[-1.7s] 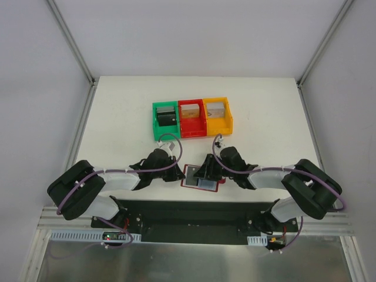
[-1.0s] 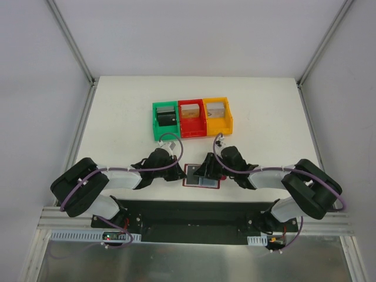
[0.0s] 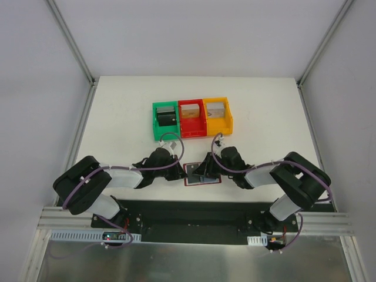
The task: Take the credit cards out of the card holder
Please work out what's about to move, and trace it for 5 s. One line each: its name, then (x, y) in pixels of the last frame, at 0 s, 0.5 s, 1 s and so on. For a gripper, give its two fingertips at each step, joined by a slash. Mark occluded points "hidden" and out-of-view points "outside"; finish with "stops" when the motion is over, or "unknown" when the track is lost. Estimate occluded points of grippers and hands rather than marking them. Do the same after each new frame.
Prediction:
red card holder: (202, 173) (202, 173) (203, 174) (203, 174) (203, 175) (203, 175) (203, 175) (203, 175) (201, 175) (196, 175) (194, 175)
black credit card: (193, 173) (194, 173) (195, 173) (196, 173) (197, 173) (198, 173) (199, 173) (200, 173) (205, 172) (210, 165) (211, 162)
robot's left gripper: (187, 175)/(187, 175) (187, 175)/(187, 175) (187, 175)/(187, 175) (187, 175)/(187, 175) (186, 175)/(187, 175) (186, 175)/(187, 175) (186, 175)/(186, 175) (186, 175)/(186, 175) (185, 175)/(185, 175) (176, 173)/(186, 172) (164, 153)/(176, 153)
robot's right gripper: (192, 172)/(196, 173) (189, 173)/(192, 174) (191, 174)/(193, 175) (192, 173)/(194, 174) (195, 174)/(197, 175) (197, 175)/(198, 175) (199, 174)/(200, 175) (201, 174)/(201, 174) (205, 174)/(205, 174) (212, 167)/(212, 167) (210, 162)/(210, 162)

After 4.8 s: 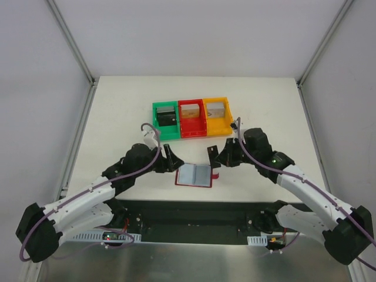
black credit card: (214, 157) (206, 170) (199, 182) (194, 185) (191, 184) (190, 175) (191, 166) (191, 163) (195, 160) (201, 159) (203, 163)
robot's left gripper: (172, 161)/(183, 161) (172, 156)/(181, 160) (178, 169)/(181, 175) (184, 177)/(185, 182) (187, 182)/(187, 182) (186, 171)/(186, 171) (186, 163)/(186, 163) (185, 161)/(185, 162) (172, 149)/(182, 158) (151, 142)/(168, 144) (164, 140)/(178, 150)
robot's right gripper: (215, 159)/(215, 159) (205, 173)/(205, 173) (201, 184)/(201, 184) (195, 187)/(195, 187) (194, 187)/(195, 187) (202, 173)/(205, 169) (198, 164)/(201, 161) (196, 161)/(196, 161) (200, 162)/(200, 162) (207, 154)/(207, 154) (207, 163)/(207, 163)

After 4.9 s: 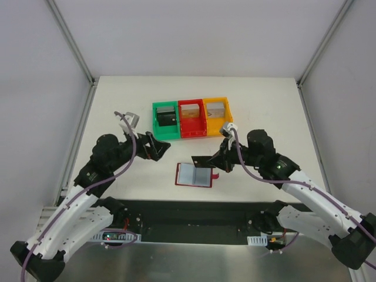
black credit card: (204, 162) (199, 170) (193, 169) (191, 170) (190, 168) (189, 166) (186, 161) (179, 145) (172, 130) (168, 121) (168, 121)
robot's left gripper: (154, 137)/(170, 144) (187, 152)/(188, 168) (190, 158)/(189, 167) (191, 160)/(190, 166) (192, 163)/(190, 169) (191, 166)/(191, 167) (185, 152)/(185, 152) (165, 128)/(165, 129) (165, 121)/(165, 122) (165, 118)/(165, 118) (166, 118)/(166, 118)
robot's right gripper: (207, 161)/(207, 161) (202, 170)/(202, 170) (196, 168)/(196, 168) (194, 169)/(194, 169) (194, 169)/(194, 169) (194, 169)/(194, 169) (200, 167)/(201, 163) (205, 167)/(207, 163) (210, 175)/(212, 171) (209, 178)/(210, 175) (209, 178)/(210, 175)

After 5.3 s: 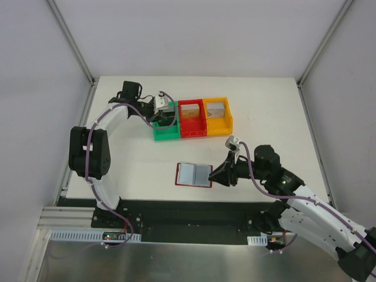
black credit card: (167, 121) (167, 122) (167, 122) (167, 124) (167, 126) (167, 129) (167, 129) hidden (167, 129) stops
robot's left gripper: (167, 117)/(167, 117) (168, 119)/(168, 120) (169, 119)/(169, 120) (170, 121)/(170, 121) (169, 117)/(169, 118) (170, 115)/(170, 116) (184, 101)/(191, 120) (179, 146)/(195, 150) (175, 164)/(190, 165) (189, 172)/(198, 174) (190, 174)/(196, 175)
robot's right gripper: (208, 178)/(209, 175) (209, 176)/(210, 174) (208, 176)/(210, 174) (209, 175)/(210, 173) (209, 175)/(210, 173) (208, 174)/(210, 172) (209, 172)/(211, 170) (214, 172)/(218, 171) (216, 173)/(221, 173) (215, 176)/(219, 176) (217, 177)/(217, 177)

